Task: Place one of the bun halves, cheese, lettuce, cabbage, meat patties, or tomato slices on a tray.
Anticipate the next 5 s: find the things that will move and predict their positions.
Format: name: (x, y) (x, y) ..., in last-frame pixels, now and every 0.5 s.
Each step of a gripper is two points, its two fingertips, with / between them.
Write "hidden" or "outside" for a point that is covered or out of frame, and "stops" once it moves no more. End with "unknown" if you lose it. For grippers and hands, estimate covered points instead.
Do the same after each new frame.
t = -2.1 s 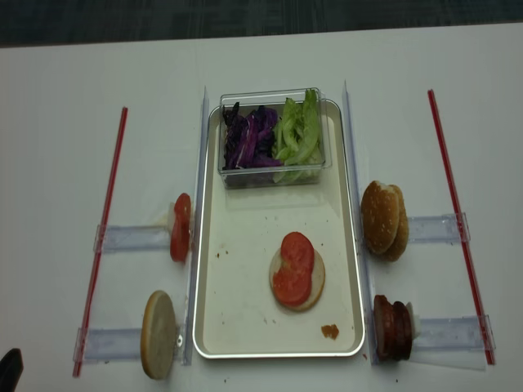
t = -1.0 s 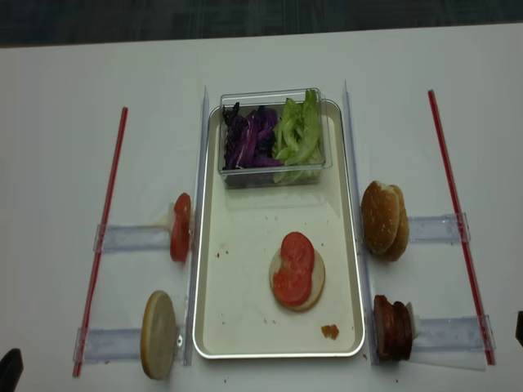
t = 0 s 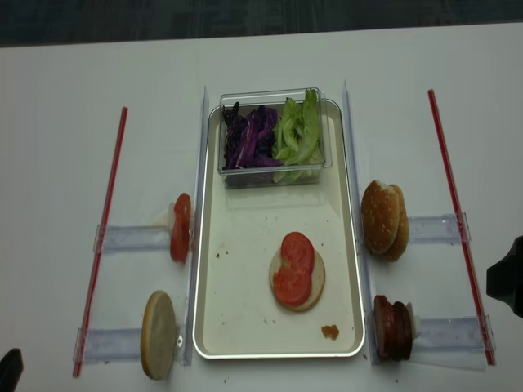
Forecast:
right gripper: (488, 294)/(520, 314) (483, 274)/(518, 294) (475, 270)/(511, 286) (446, 287)/(483, 295) (424, 302)/(457, 305) (402, 316)/(433, 315) (390, 318)/(420, 315) (376, 321)/(406, 318) (351, 318)/(386, 318) (342, 313)/(377, 315) (342, 320)/(376, 320)

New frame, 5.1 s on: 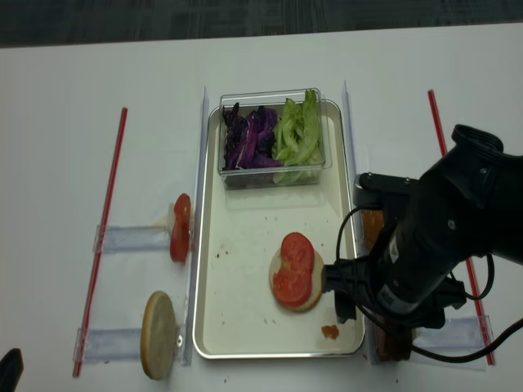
round meat patty slice: (383, 326) (383, 326) (383, 326) (383, 326) (383, 326) (383, 326) (383, 326) (382, 305) (356, 288) (325, 272) (300, 253)
right gripper: (342, 322)/(376, 322) (355, 325)/(386, 326) (369, 328)/(396, 331) (375, 328)/(397, 332) (378, 328)/(394, 331) (379, 328)/(392, 331) (379, 328)/(391, 331) (379, 305)/(391, 308) (355, 288)/(366, 291) (326, 273)/(335, 276) (303, 254)/(310, 259)

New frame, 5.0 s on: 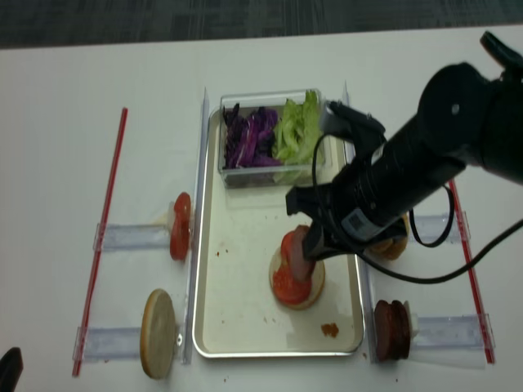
round meat patty slice: (302, 254) (286, 258) (281, 264) (284, 267) (287, 270) (289, 270) (292, 271) stops
right gripper: (304, 255)/(311, 260) (289, 258)/(296, 263) (285, 263)/(291, 268) (289, 265)/(296, 271) (292, 268)/(300, 273) (293, 267)/(305, 273) (294, 267)/(314, 273) (298, 265)/(322, 270) (301, 258)/(325, 261) (306, 247)/(330, 248) (318, 219)/(344, 218)

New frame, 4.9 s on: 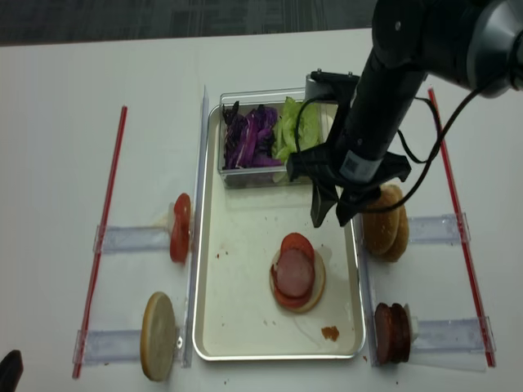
right gripper: (316, 226)/(342, 225) (329, 181)/(357, 179) (341, 175)/(369, 170) (385, 159)/(414, 157) (431, 151)/(461, 152) (463, 173)/(494, 173) (478, 203)/(512, 202) outside outside outside outside

